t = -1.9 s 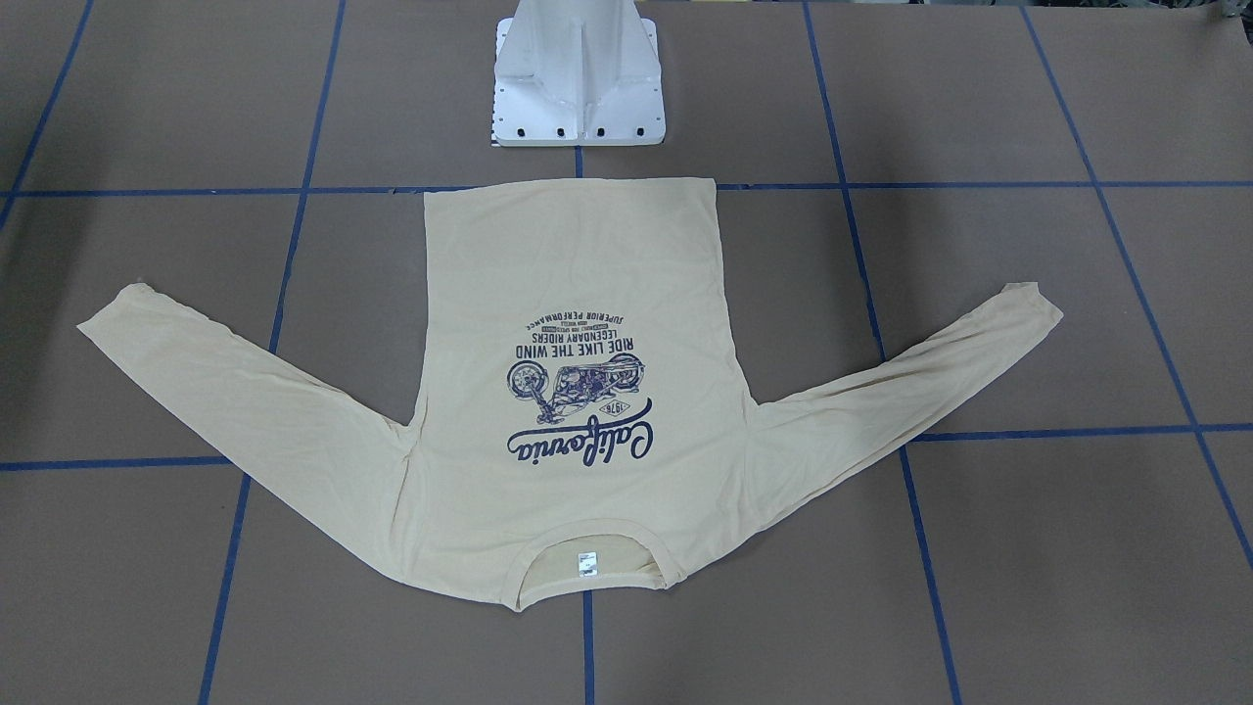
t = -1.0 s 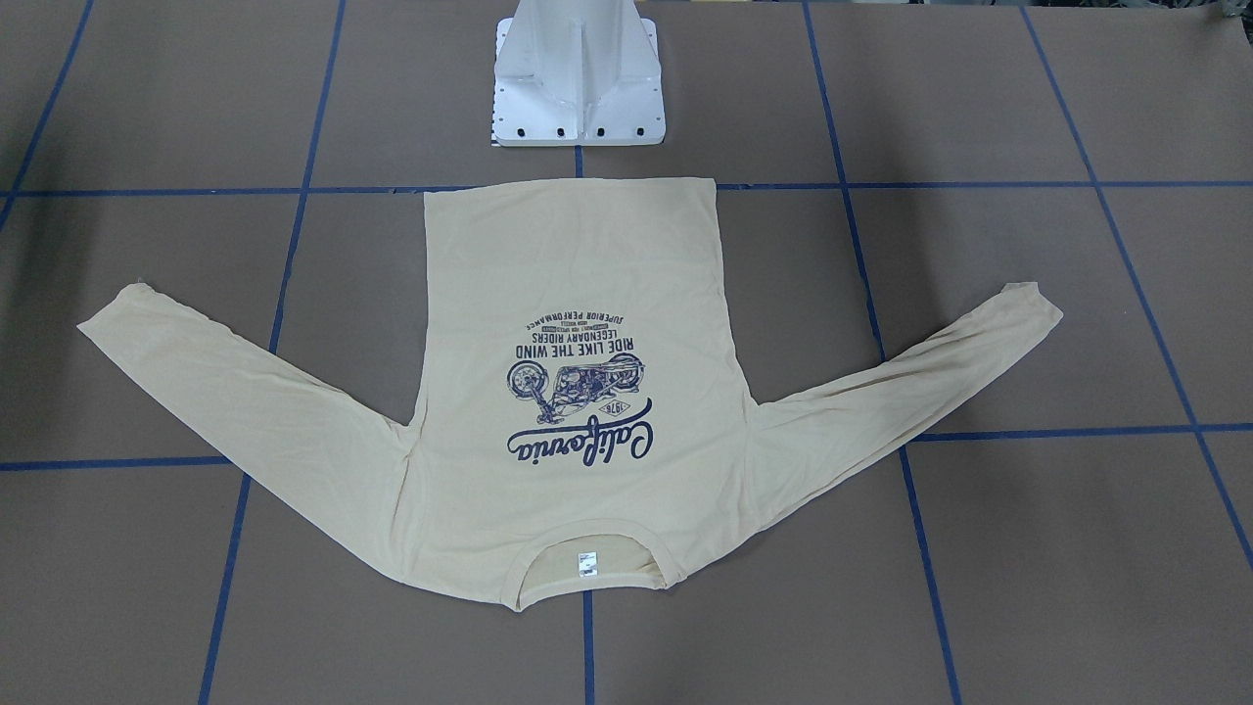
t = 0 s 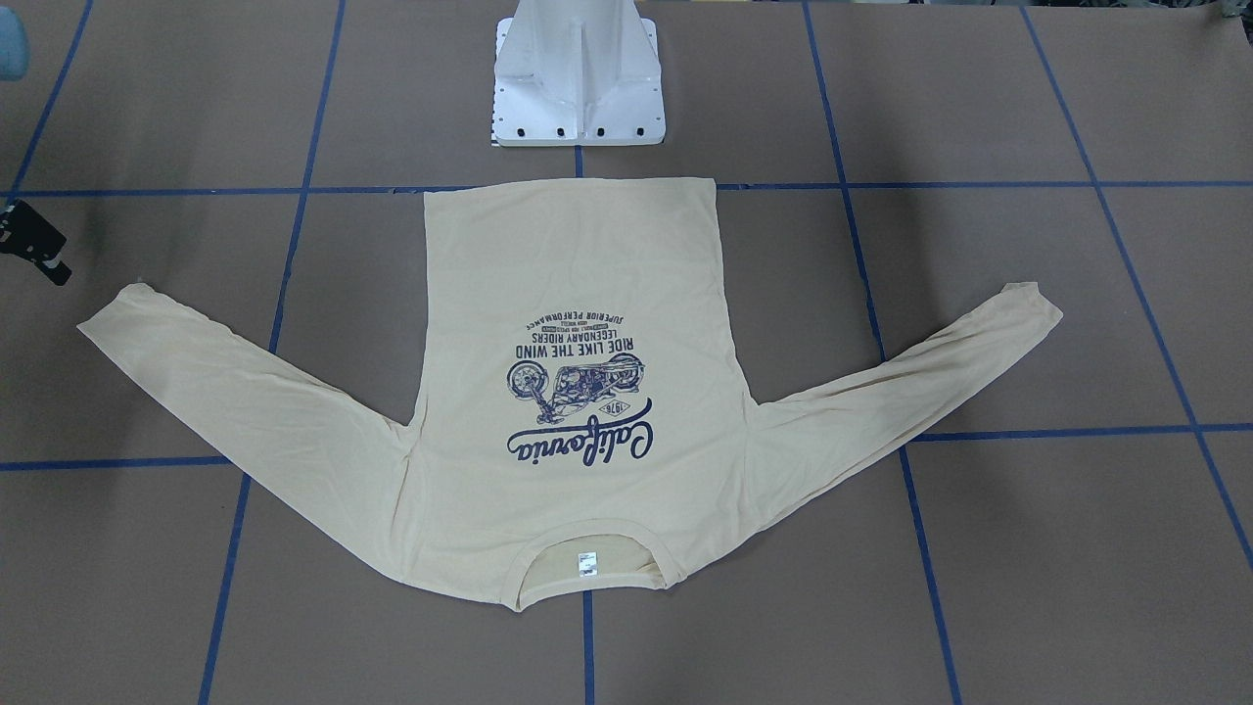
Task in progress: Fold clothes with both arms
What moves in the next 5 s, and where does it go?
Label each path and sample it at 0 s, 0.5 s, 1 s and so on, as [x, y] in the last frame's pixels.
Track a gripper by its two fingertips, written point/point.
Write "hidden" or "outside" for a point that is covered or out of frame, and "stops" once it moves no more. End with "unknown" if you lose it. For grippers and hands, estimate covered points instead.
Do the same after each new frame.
cream long-sleeve printed shirt: [574, 400] [574, 400] [574, 400] [574, 400] [574, 400] [575, 400] [577, 402] [579, 403] [589, 402] [599, 401] [607, 400]
robot's right gripper: [62, 282]/outside [99, 310]/[32, 313] [92, 338]/[51, 341] [92, 336]/[63, 338] [94, 331]/[70, 332] [90, 330]/[90, 330] [109, 339]/[109, 339] [266, 378]/[266, 378] [494, 412]/[493, 412] [681, 423]/[680, 423] [784, 407]/[743, 394]

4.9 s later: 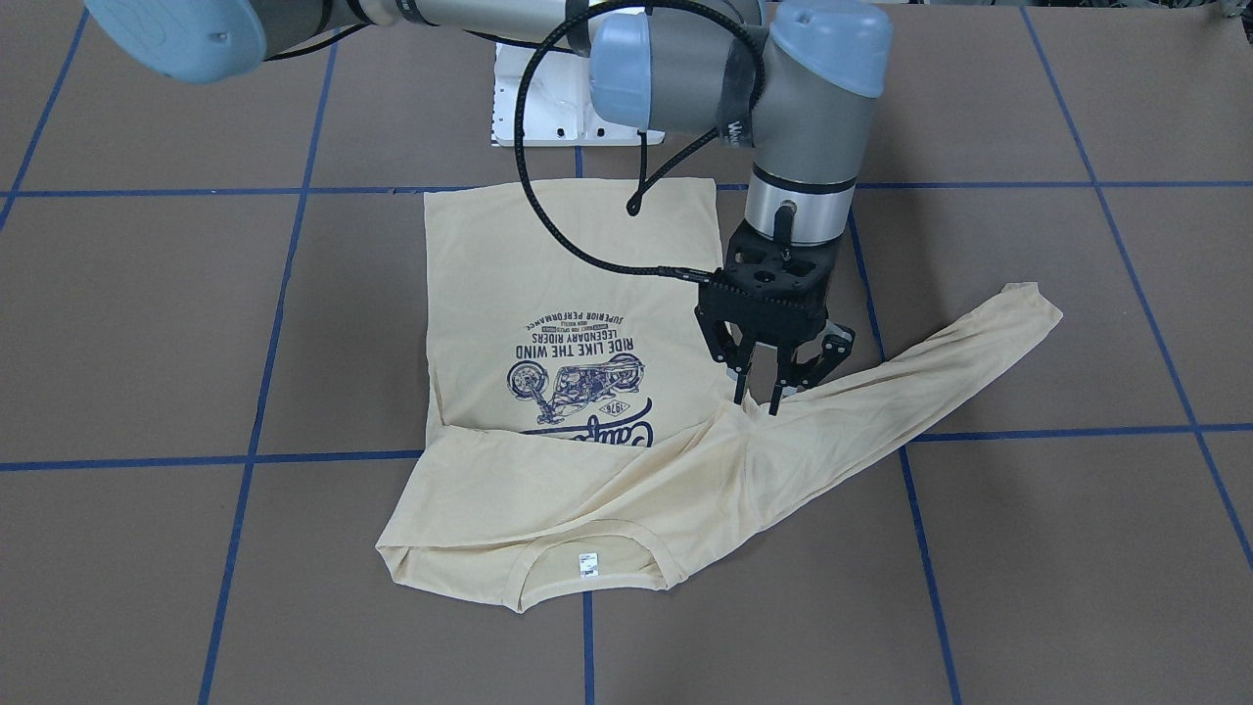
robot's left gripper: outside outside outside/[1243, 280] [1185, 319]/[1112, 281] [1116, 314]/[1050, 281] [1066, 302]/[1014, 272] [1038, 293]/[1012, 278] [1031, 295]/[1030, 295] [994, 305]/[993, 305] [892, 323]/[891, 322] [749, 347]/[748, 347]
robot's right gripper: [767, 407]/[742, 400] [742, 447]/[656, 417] [499, 478]/[412, 459] [228, 435]/[132, 436] [80, 391]/outside [61, 383]/outside [55, 378]/outside stops

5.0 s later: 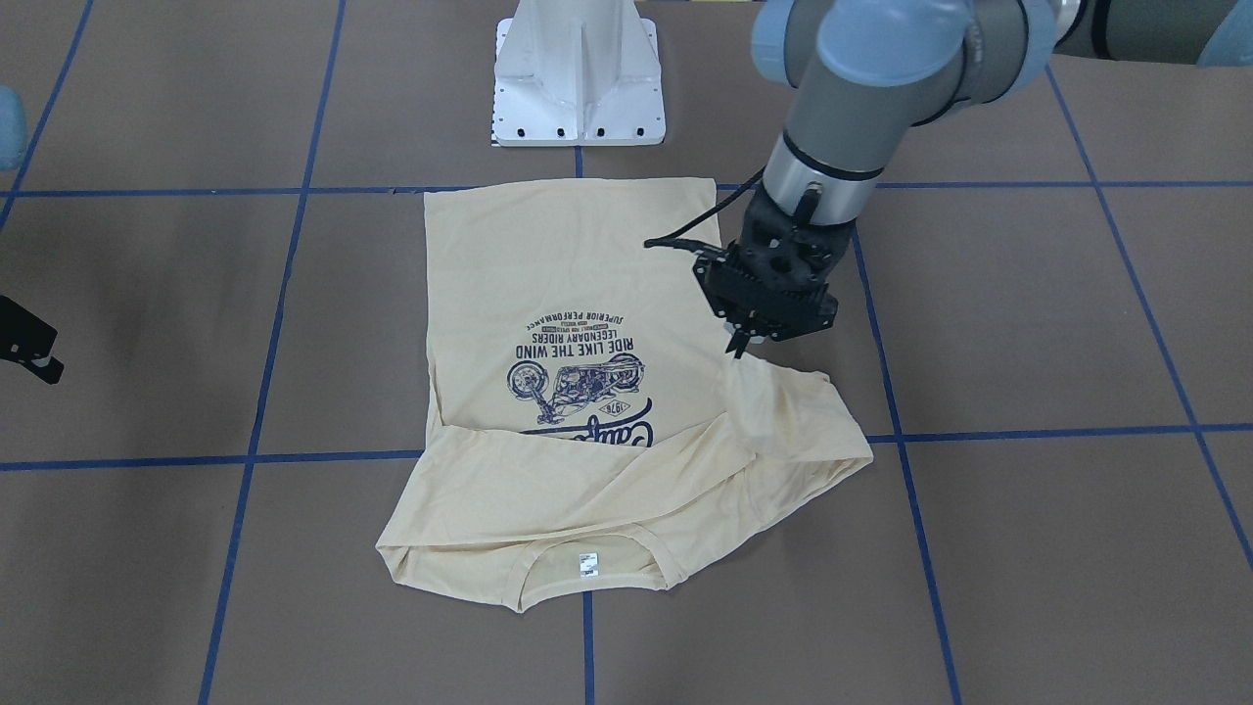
robot's left gripper: [739, 350]/[738, 350] [587, 386]/[586, 386] [458, 388]/[457, 388] [434, 385]/[380, 379] [557, 352]/[477, 331] [703, 288]/[633, 260] [762, 232]/[698, 209] [758, 197]/[701, 181] [726, 186]/[692, 177] stops
robot's right gripper: [55, 376]/outside [55, 376]/outside [55, 376]/outside [56, 376]/outside [105, 341]/[21, 346] [253, 277]/[179, 274] [361, 224]/[296, 218] [379, 198]/[316, 192] stops

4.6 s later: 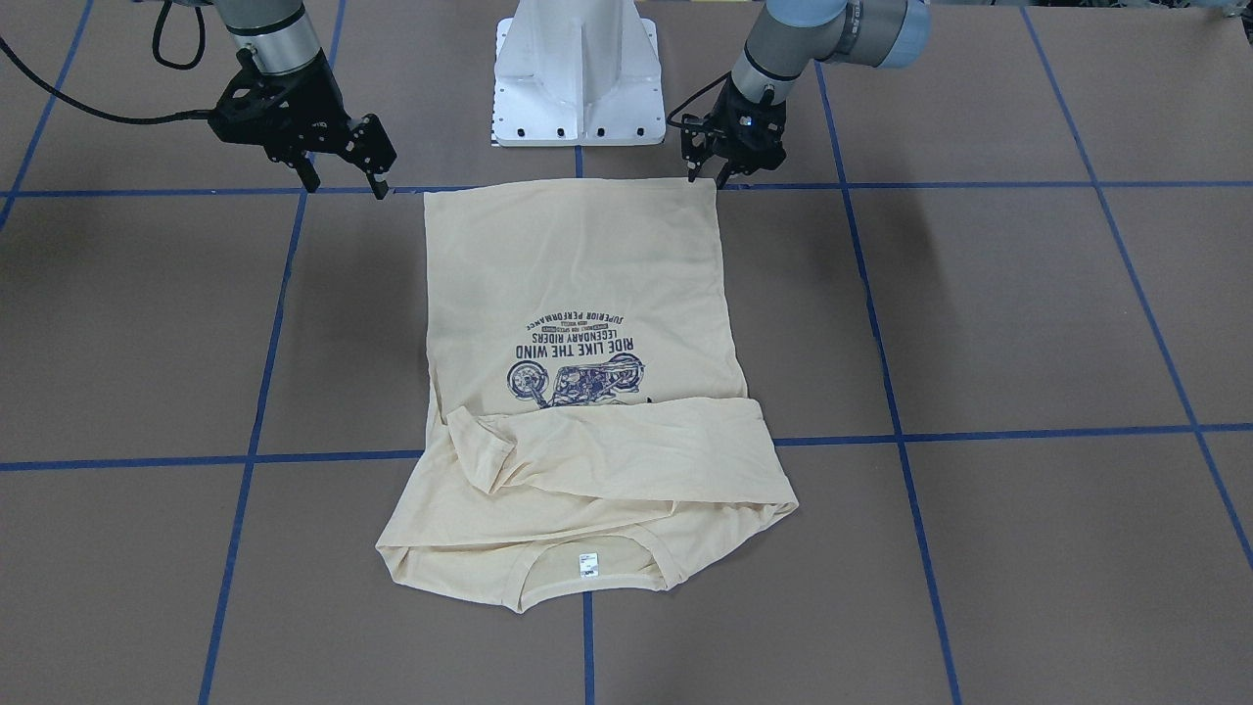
robot's left gripper: [719, 189]/[693, 182] [719, 190]/[694, 183] [720, 191]/[695, 185] [714, 190]/[694, 185] [701, 181]/[698, 180] [696, 174]/[695, 174] [688, 171]/[687, 171] [685, 169]/[684, 169] stops
robot's right gripper: [381, 197]/[318, 191] [381, 197]/[318, 191] [382, 197]/[319, 191] [382, 197]/[319, 191] [383, 196]/[320, 189] [405, 184]/[348, 176] [441, 171]/[412, 163] [444, 174]/[430, 170] [436, 182]/[421, 179] [425, 195]/[409, 192] [427, 197]/[411, 194]

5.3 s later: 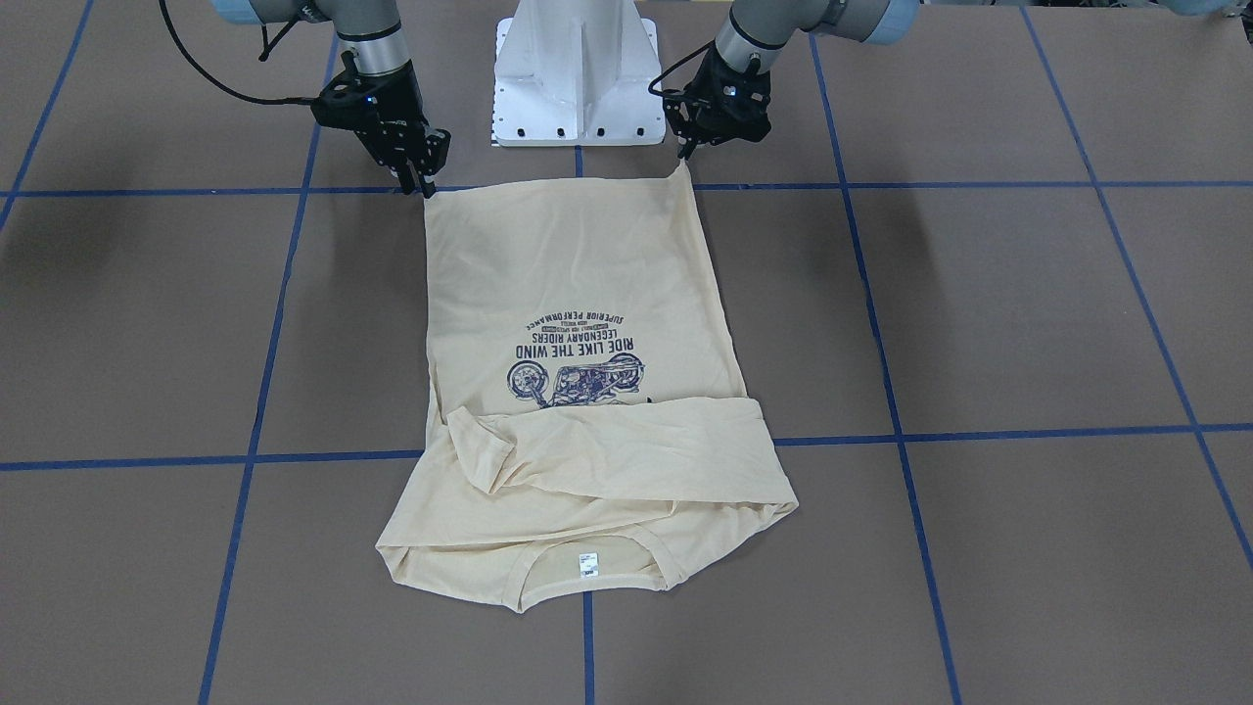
cream long-sleeve printed shirt: [583, 400] [583, 400] [582, 400] [580, 391] [568, 315] [561, 273] [568, 326] [572, 354] stops
robot's left gripper: [684, 155]/[683, 155] [685, 153]/[684, 153] [684, 153]/[684, 153] [682, 145]/[681, 145] [680, 35]/[679, 35] [691, 69]/[691, 69] [736, 216]/[735, 216] [753, 309]/[752, 309] [767, 354]/[744, 349] [797, 333]/[728, 317] [746, 268]/[687, 253]
robot's right gripper: [430, 199]/[410, 195] [441, 201]/[423, 198] [435, 205]/[426, 203] [433, 186]/[432, 185] [409, 58]/[407, 58] [400, 98]/[398, 98] [386, 250]/[385, 250] [393, 381]/[392, 381] [394, 433]/[363, 422] [375, 449]/[306, 429] [357, 451]/[286, 433]

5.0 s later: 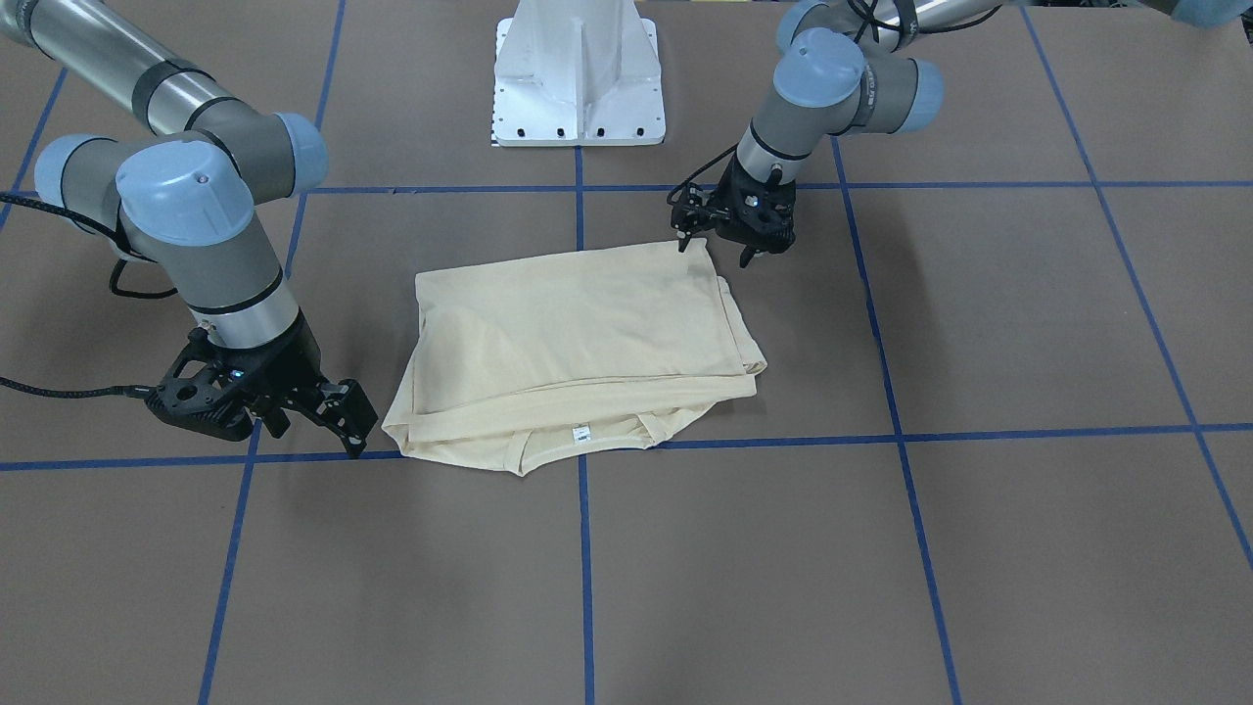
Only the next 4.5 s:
cream long-sleeve printed shirt: [574, 352] [574, 352] [574, 353] [576, 357] [625, 387] [656, 434] [663, 443] [669, 452] stops
robot's left gripper: [743, 266]/[685, 251] [712, 256]/[686, 249] [697, 248]/[693, 247] [723, 271]/[722, 271] [805, 384]/[804, 384] [820, 517]/[819, 517] [837, 552]/[811, 543] [883, 508]/[805, 478] [886, 501]/[808, 471] [882, 498]/[805, 470]
robot's right gripper: [357, 451]/[286, 433] [355, 451]/[284, 433] [356, 450]/[285, 433] [354, 453]/[283, 434] [357, 455]/[287, 436] [360, 454]/[290, 435] [378, 451]/[308, 433] [504, 440]/[439, 422] [537, 411]/[501, 403] [535, 401]/[515, 396]

